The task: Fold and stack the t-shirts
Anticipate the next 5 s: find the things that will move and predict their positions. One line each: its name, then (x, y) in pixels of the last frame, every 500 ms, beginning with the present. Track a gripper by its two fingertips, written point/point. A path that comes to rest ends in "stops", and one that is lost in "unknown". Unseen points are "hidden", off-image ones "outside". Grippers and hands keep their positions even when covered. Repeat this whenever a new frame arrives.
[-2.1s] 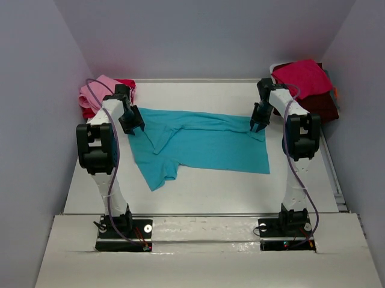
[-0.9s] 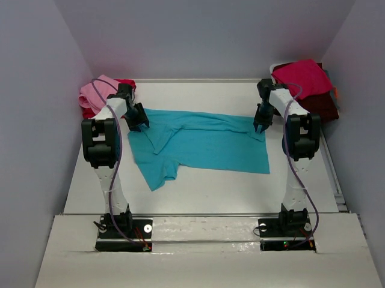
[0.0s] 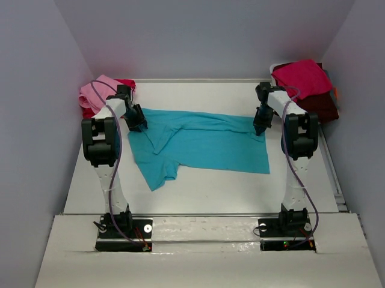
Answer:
left gripper: (141, 132)/(147, 128) (143, 131)/(144, 130) (141, 131)/(143, 130) (139, 130)/(141, 129) (137, 127)/(139, 126) (134, 127)/(136, 126) (132, 128)/(135, 126) (131, 129)/(138, 124) (154, 121)/(162, 118) (160, 128)/(167, 126) (164, 134)/(169, 133)

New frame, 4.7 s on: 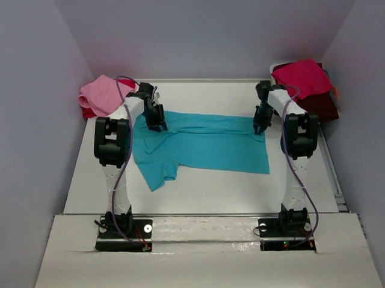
left gripper: (161, 132)/(167, 130) (167, 136)/(171, 135) (168, 139)/(172, 138) (166, 137)/(172, 136) (166, 132)/(173, 131) (169, 132)/(171, 131) (169, 136)/(170, 136) (171, 138)/(173, 137) (171, 133)/(175, 132) (169, 126)/(176, 125) (167, 120)/(177, 118)

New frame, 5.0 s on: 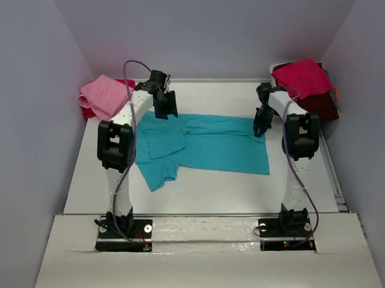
turquoise t-shirt: (194, 145) (194, 145) (193, 145) (192, 144) (192, 138) (192, 133) stops
left gripper: (167, 119)/(177, 118) (157, 128)/(167, 124) (149, 132)/(158, 127) (144, 129)/(152, 125) (143, 125)/(150, 120) (146, 119)/(153, 114) (149, 111)/(157, 105) (154, 111)/(162, 106) (158, 112)/(166, 108) stops
right gripper: (255, 136)/(259, 137) (254, 134)/(258, 136) (254, 133)/(258, 135) (253, 130)/(257, 132) (253, 125)/(257, 126) (252, 122)/(256, 124) (246, 111)/(252, 114) (245, 114)/(250, 117) (243, 117)/(250, 120) (244, 125)/(250, 127) (246, 128)/(252, 130)

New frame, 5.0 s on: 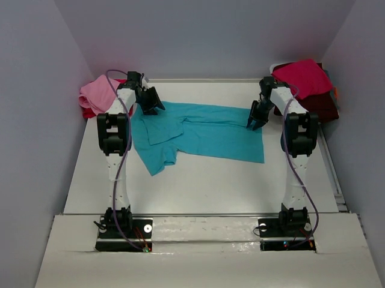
left gripper: (157, 115)/(165, 110) (157, 115)/(164, 110) (155, 114)/(164, 109) (154, 109)/(163, 103) (152, 103)/(162, 97) (147, 117)/(159, 110) (144, 153)/(157, 147) (142, 161)/(155, 153) (142, 161)/(155, 153) (144, 164)/(156, 156) (147, 166)/(158, 158)
right gripper: (247, 128)/(253, 130) (245, 120)/(251, 122) (244, 115)/(249, 118) (244, 110)/(250, 113) (248, 103)/(255, 107) (251, 119)/(258, 123) (252, 150)/(259, 155) (256, 152)/(264, 156) (256, 148)/(264, 152) stops

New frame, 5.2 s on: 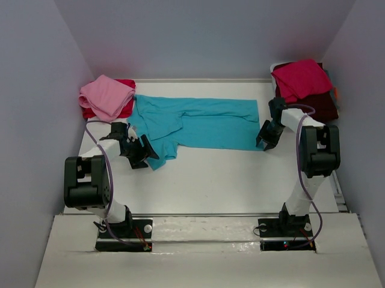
turquoise t-shirt: (191, 125) (191, 125) (191, 125) (191, 125) (191, 125) (191, 125) (191, 125) (192, 124) (192, 120) (193, 116) (194, 114)
left gripper: (148, 167)/(159, 158) (150, 169)/(161, 161) (154, 170)/(162, 162) (156, 169)/(160, 165) (156, 169)/(158, 167) (155, 167)/(157, 165) (148, 157)/(149, 155) (145, 145)/(147, 144) (144, 131)/(145, 129) (143, 119)/(145, 117) (144, 107)/(145, 105)
right gripper: (256, 146)/(264, 151) (256, 146)/(264, 151) (255, 146)/(263, 150) (255, 146)/(262, 150) (256, 147)/(261, 150) (257, 147)/(259, 148) (257, 147)/(259, 148) (256, 141)/(258, 142) (259, 123)/(261, 124) (259, 116)/(260, 117) (257, 113)/(259, 114)

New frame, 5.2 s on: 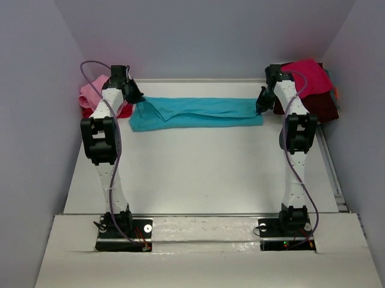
left gripper: (144, 101)/(146, 100) (145, 101)/(147, 98) (145, 102)/(151, 97) (145, 103)/(154, 96) (150, 107)/(159, 102) (154, 112)/(163, 108) (158, 117)/(166, 113) (164, 118)/(169, 115) (166, 114)/(169, 112) (167, 109)/(169, 108) (169, 104)/(171, 103)
right gripper: (256, 112)/(258, 113) (253, 112)/(258, 115) (249, 110)/(259, 115) (251, 105)/(262, 111) (250, 108)/(258, 112) (248, 117)/(251, 119) (247, 122)/(249, 123) stops

